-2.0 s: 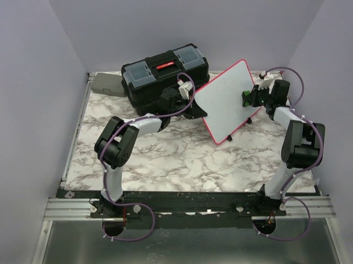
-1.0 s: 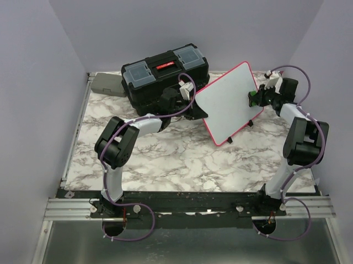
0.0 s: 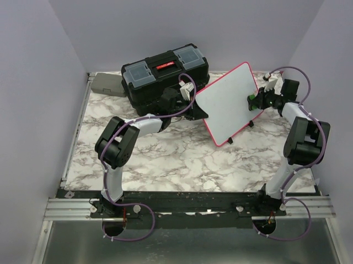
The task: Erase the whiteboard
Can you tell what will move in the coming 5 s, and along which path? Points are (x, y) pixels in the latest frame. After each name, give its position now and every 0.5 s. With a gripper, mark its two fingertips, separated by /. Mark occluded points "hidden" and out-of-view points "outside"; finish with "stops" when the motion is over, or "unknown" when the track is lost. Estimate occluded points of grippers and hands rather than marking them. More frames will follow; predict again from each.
green eraser: (252, 102) (249, 95) (252, 103) (251, 96) (254, 98) (252, 99) (257, 97) (258, 103) (256, 90) (255, 107) (257, 111)
robot's right gripper: (250, 101)/(251, 101) (246, 96)/(247, 96) (253, 102)/(254, 102) (250, 96)/(251, 96) (255, 100)/(255, 100) (249, 98)/(250, 98) (259, 96)/(260, 95) (252, 107)/(253, 107) (256, 89)/(257, 89) (257, 106)/(257, 106) (246, 100)/(247, 100)

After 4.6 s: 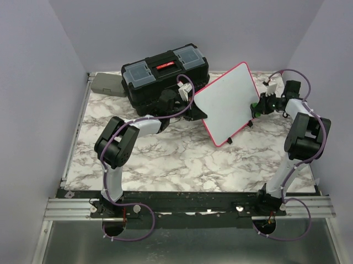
green eraser: (255, 111) (257, 111) (260, 111) (259, 110) (249, 105) (238, 100) (233, 91) (231, 83) (216, 89) (236, 79) (233, 83)
robot's right gripper: (253, 110)/(254, 109) (250, 95)/(251, 95) (259, 92)/(260, 92) (258, 109)/(259, 109) (219, 105)/(220, 104) (248, 84)/(249, 84) (212, 101)/(213, 101) (237, 78)/(238, 78) (201, 100)/(202, 99) (239, 77)/(240, 77) (221, 102)/(222, 102)

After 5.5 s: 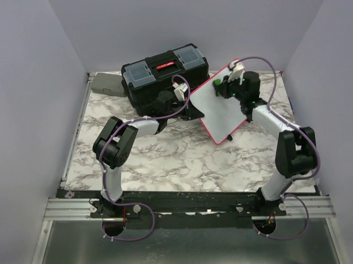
green eraser: (217, 87) (246, 107) (237, 106) (236, 107) (236, 107) (242, 115) (252, 126) (272, 145) (270, 145) stops
robot's left gripper: (204, 115)/(204, 115) (205, 116)/(205, 116) (205, 116)/(205, 116) (205, 117)/(205, 117) (205, 116)/(205, 116) (202, 119)/(206, 119) (189, 116)/(197, 119) (150, 113)/(165, 120) (136, 127)/(152, 131) (130, 125)/(147, 130) (131, 125)/(147, 130)
robot's right gripper: (218, 86)/(219, 86) (245, 105)/(246, 105) (237, 104)/(238, 104) (239, 78)/(240, 78) (215, 104)/(215, 103) (235, 108)/(236, 108) (252, 126)/(253, 125) (271, 143)/(272, 143) (264, 145)/(277, 140) (272, 115)/(290, 114) (276, 109)/(296, 111)

